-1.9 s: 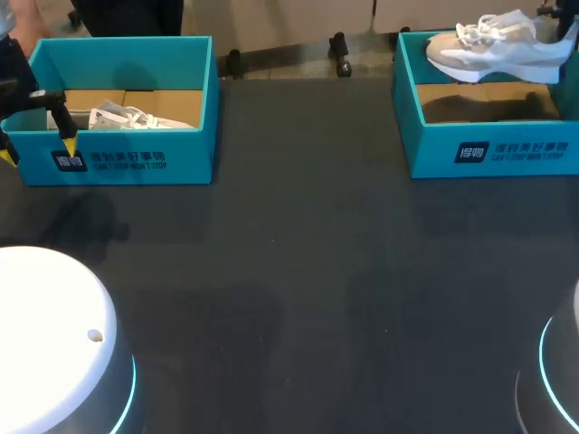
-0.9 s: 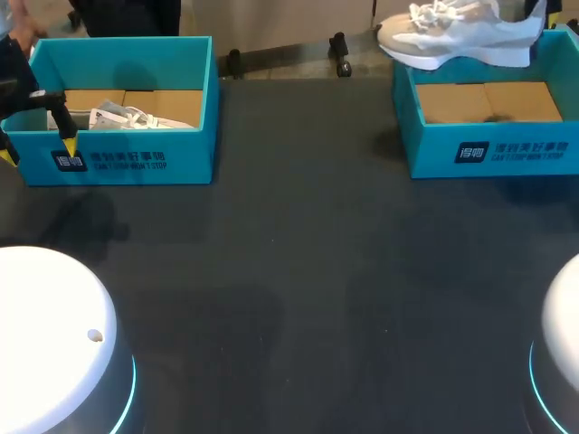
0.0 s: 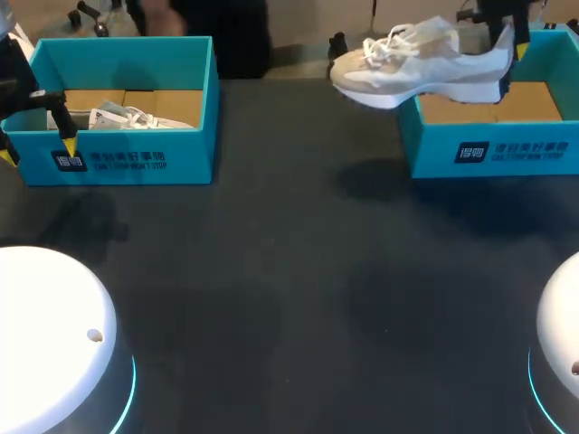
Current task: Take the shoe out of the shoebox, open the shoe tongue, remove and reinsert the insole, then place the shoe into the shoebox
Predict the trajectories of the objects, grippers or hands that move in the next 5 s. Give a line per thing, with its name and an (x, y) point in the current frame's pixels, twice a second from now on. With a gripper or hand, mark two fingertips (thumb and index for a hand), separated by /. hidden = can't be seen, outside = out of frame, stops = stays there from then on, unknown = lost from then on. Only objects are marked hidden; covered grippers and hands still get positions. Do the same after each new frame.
white and beige sneaker: (422, 66) (390, 96) (356, 128) (347, 141) (348, 146) (326, 201) (319, 231) (317, 241) (314, 251) (310, 261) (307, 265)
human hand on the left: (183, 27)/(170, 43) (237, 24)/(230, 40) (244, 5)/(239, 14) (217, 20)/(211, 34) (194, 12)/(190, 26) (205, 14)/(201, 26) (205, 14)/(201, 26) (192, 16)/(188, 32) (192, 18)/(189, 33) stops
human hand on the right: outside outside (357, 2)/(358, 9) (327, 5)/(325, 17) (316, 4)/(313, 14) outside outside outside outside (296, 7)/(303, 18) (296, 8)/(304, 19)
robot's right gripper: (508, 61)/(515, 60) (477, 96)/(484, 95) (448, 131)/(455, 130) (440, 143)/(447, 142) (441, 147)/(448, 146) (419, 202)/(426, 201) (412, 224)/(419, 223) (405, 235)/(411, 234) (396, 249)/(402, 248) (391, 258)/(397, 257) (383, 263)/(396, 262)

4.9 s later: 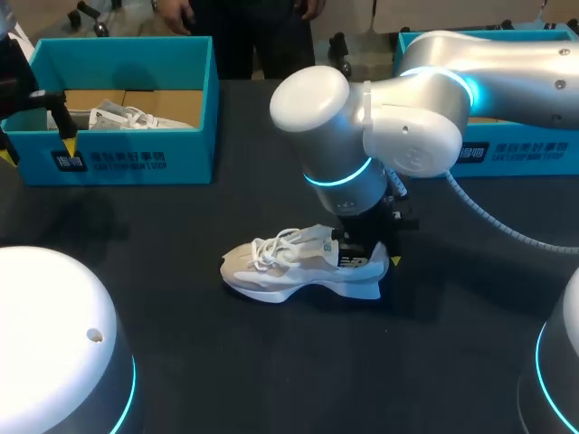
robot's right gripper: (387, 263)/(393, 262) (370, 255)/(400, 252) (351, 240)/(399, 232) (359, 228)/(408, 207) (401, 231)/(439, 195) (464, 227)/(479, 185) (488, 226)/(496, 184) (486, 223)/(493, 181) (492, 233)/(486, 188) (504, 250)/(496, 203) (498, 266)/(491, 220)

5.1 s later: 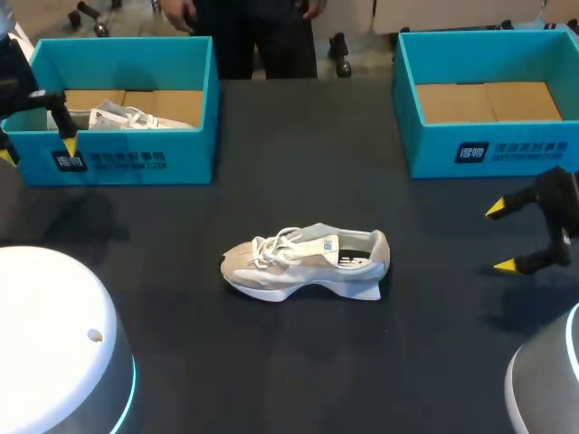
robot's right gripper: (497, 267)/(489, 221) (488, 268)/(479, 224) (474, 273)/(468, 231) (463, 279)/(460, 238) (462, 277)/(459, 236) (425, 265)/(426, 224) (401, 269)/(403, 229) (389, 277)/(392, 237) (375, 279)/(379, 240) (367, 285)/(370, 245) (360, 286)/(362, 247)

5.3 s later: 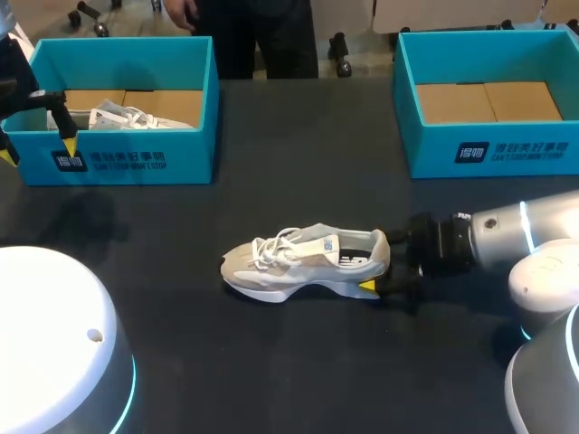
human hand on the left: (197, 17)/(193, 30) (199, 17)/(194, 29) (191, 14)/(186, 25) (185, 10)/(180, 22) (190, 7)/(185, 20) (193, 8)/(188, 21) (193, 7)/(189, 20) (195, 8)/(190, 20) outside outside outside
robot's left gripper: (71, 155)/(20, 163) (71, 155)/(20, 163) (71, 155)/(20, 163) (77, 145)/(26, 161) (106, 136)/(59, 165) (113, 139)/(79, 174) (153, 146)/(148, 186) (185, 153)/(207, 185) (214, 173)/(257, 192) (247, 204)/(295, 217) (281, 221)/(329, 237)

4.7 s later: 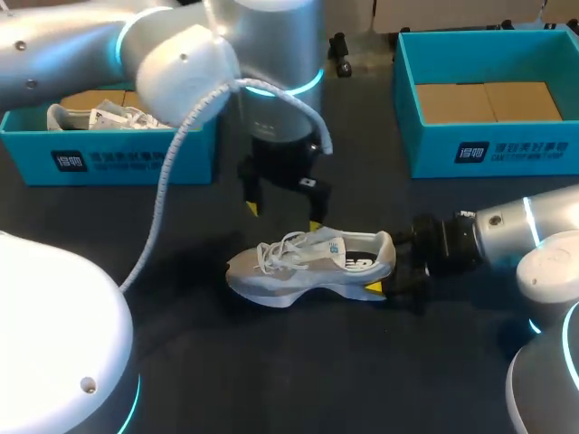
robot's left gripper: (263, 213)/(311, 227) (283, 220)/(331, 237) (280, 217)/(330, 224) (285, 238)/(336, 243) (301, 246)/(351, 250) (305, 248)/(353, 253) (299, 250)/(346, 257) (285, 242)/(331, 252) (286, 243)/(314, 249) (293, 240)/(296, 241) (270, 233)/(273, 233)

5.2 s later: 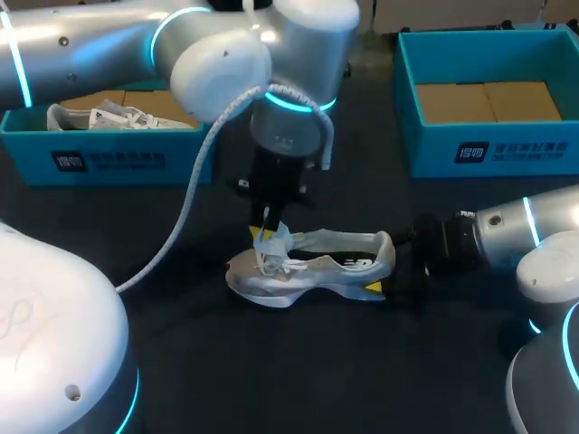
robot's left gripper: (258, 237)/(261, 237) (243, 250)/(245, 251) (227, 256)/(251, 262) (230, 245)/(269, 255) (258, 226)/(294, 238) (288, 202)/(309, 215) (317, 198)/(318, 199) (323, 208)/(323, 209) (328, 240)/(328, 241) (347, 254)/(347, 255) (353, 255)/(353, 256)

